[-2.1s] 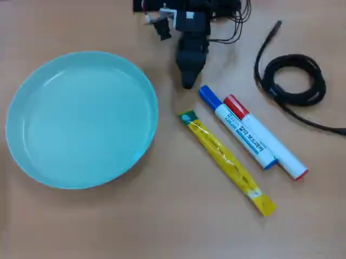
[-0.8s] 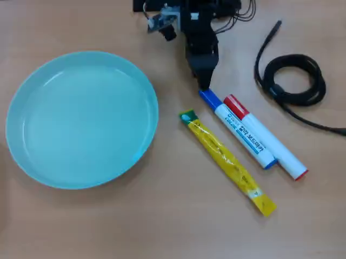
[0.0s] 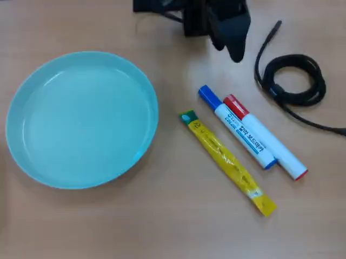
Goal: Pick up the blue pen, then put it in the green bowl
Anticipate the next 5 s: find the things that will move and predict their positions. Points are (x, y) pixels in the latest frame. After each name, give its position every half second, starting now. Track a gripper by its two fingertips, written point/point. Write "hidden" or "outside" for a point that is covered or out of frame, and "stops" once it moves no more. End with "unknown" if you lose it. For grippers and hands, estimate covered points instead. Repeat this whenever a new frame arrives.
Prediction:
red-capped marker: (265, 137) (265, 137) (265, 137) (265, 137) (265, 137) (265, 138) (265, 139) (265, 139) (264, 139) (266, 137) (273, 134)
yellow stick packet: (228, 163) (228, 163) (228, 163) (228, 163) (228, 163) (228, 163) (228, 163) (228, 163) (237, 160) (244, 157) (245, 153)
gripper: (238, 67)/(224, 53) (242, 57)/(241, 45) (250, 92)/(256, 73) (237, 115)/(255, 95) (222, 125)/(246, 109) (221, 134)/(244, 119) (220, 143)/(243, 129) (220, 145)/(244, 131) (226, 143)/(248, 130) (240, 139)/(248, 133) (235, 139)/(246, 132)

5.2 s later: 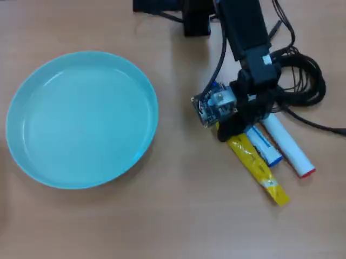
blue-capped marker: (245, 124) (245, 124) (245, 124) (245, 124) (247, 122) (250, 120) (252, 110) (263, 88) (255, 62) (192, 80) (140, 80)
red-capped marker: (275, 133) (284, 127) (288, 125) (288, 125) (289, 125) stops
gripper: (225, 140)/(246, 126) (234, 130)/(261, 109) (240, 121)/(267, 101) (240, 120)/(261, 107) (237, 127)/(257, 114) (234, 130)/(253, 118) (250, 123)/(252, 121) (253, 103)/(255, 102) (249, 84)/(251, 83) (193, 100)/(194, 99) (125, 97)/(127, 97)

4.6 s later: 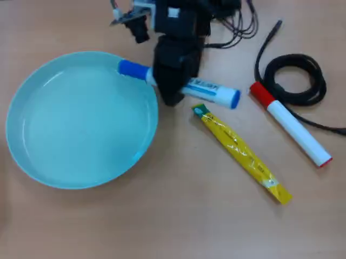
blue-capped marker: (180, 84) (130, 79) (104, 91) (97, 102) (88, 109) (64, 128) (57, 133) (54, 135) (52, 136) stops
gripper: (180, 106)/(182, 105) (116, 93)/(118, 93) (93, 104)/(96, 104) (87, 114)/(90, 113) (76, 117)/(84, 116) (63, 118)/(84, 117) (69, 123)/(92, 121) (100, 105)/(118, 104) (171, 90)/(179, 86) (186, 91)/(191, 83) (191, 88)/(193, 86)

